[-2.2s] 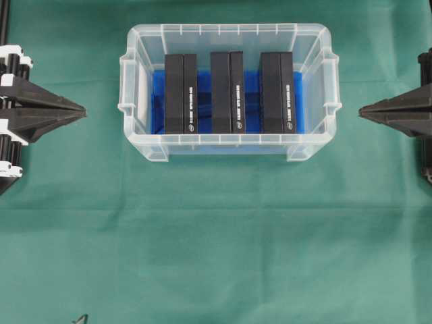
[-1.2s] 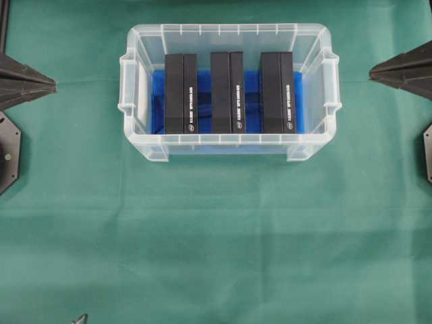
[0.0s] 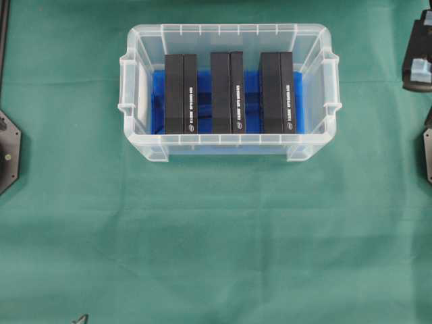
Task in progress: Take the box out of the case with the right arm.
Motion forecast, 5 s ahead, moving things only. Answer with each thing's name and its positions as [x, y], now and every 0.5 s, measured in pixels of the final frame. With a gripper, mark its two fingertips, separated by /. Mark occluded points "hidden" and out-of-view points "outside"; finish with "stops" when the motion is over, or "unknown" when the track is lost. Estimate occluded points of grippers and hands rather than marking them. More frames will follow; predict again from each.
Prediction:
robot's left gripper: [0, 131]/[0, 136] outside outside outside outside outside outside stops
robot's right gripper: outside outside [428, 99]/[430, 99] [419, 65]/[422, 65] [418, 65]/[422, 65] [393, 63]/outside [393, 63]/outside [376, 61]/[430, 63] [277, 60]/[330, 59] [207, 64]/[259, 61] [203, 65]/[254, 62]

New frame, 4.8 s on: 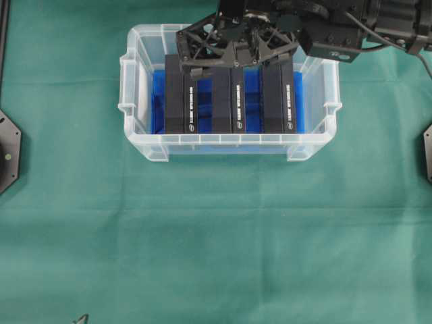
black RealSense box: [228, 94] [228, 94] [228, 94] [228, 94] [228, 94] [228, 94] [228, 94] [228, 94] [229, 94] [229, 89] [231, 74]
robot's right gripper: [203, 65]/[255, 62] [203, 66]/[254, 63] [202, 67]/[254, 63] [202, 67]/[254, 64] [200, 78]/[249, 73] [204, 85]/[250, 80] [204, 97]/[249, 93] [204, 100]/[247, 99] [212, 102]/[244, 102] [216, 95]/[249, 96] [213, 54]/[252, 55]

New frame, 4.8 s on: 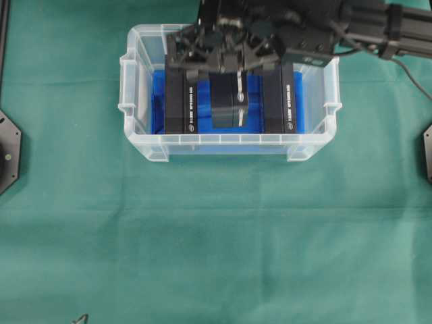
black RealSense box: [229, 80] [234, 64] [237, 57] [237, 57] [238, 57] [240, 65] [240, 114] [242, 160] [245, 191] [244, 210] [240, 221]
robot's right gripper: [210, 70]/[247, 70] [215, 45]/[257, 47] [216, 43]/[258, 45] [216, 43]/[258, 44] [216, 44]/[258, 45] [220, 44]/[262, 45] [217, 74]/[260, 75] [221, 158]/[265, 158] [229, 205]/[274, 204] [216, 209]/[258, 208] [223, 220]/[259, 220]

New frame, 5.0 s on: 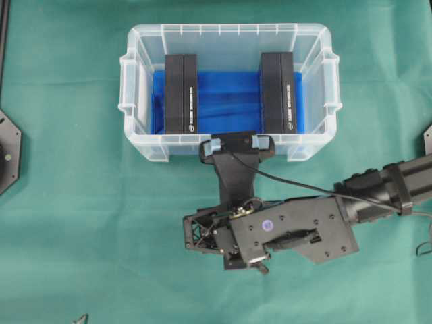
robot's right gripper: [223, 220]/[259, 220] [223, 223]/[257, 225] [214, 224]/[261, 227] [217, 222]/[264, 224] [225, 212]/[275, 215] [279, 204]/[331, 209] [352, 199]/[405, 205] [361, 194]/[414, 199] [367, 139]/[420, 143] [374, 84]/[426, 86] [374, 81]/[426, 83]

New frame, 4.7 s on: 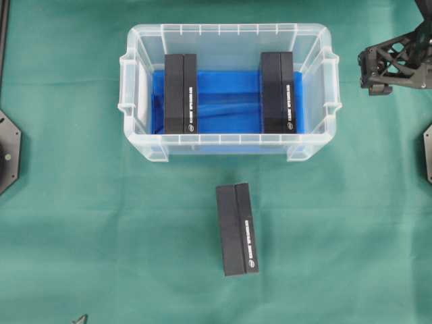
robot's right gripper: [374, 81]/[426, 83] [368, 80]/[419, 83] [294, 74]/[343, 75] [201, 75]/[249, 75] [154, 81]/[202, 81] [154, 82]/[203, 81] [154, 83]/[205, 81] [153, 83]/[204, 80] [151, 82]/[202, 80] [152, 83]/[202, 81] [154, 90]/[203, 87]

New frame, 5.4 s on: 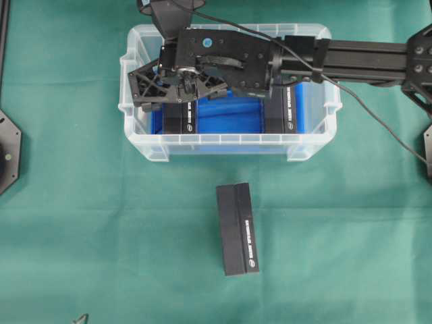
black RealSense box: [181, 95] [181, 95] [181, 95] [181, 94] [180, 91] [178, 75] [178, 70] stops
robot's right gripper: [154, 95]/[201, 92] [157, 99]/[203, 97] [160, 101]/[203, 100] [164, 102]/[199, 102] [161, 93]/[196, 94] [154, 53]/[195, 56] stops

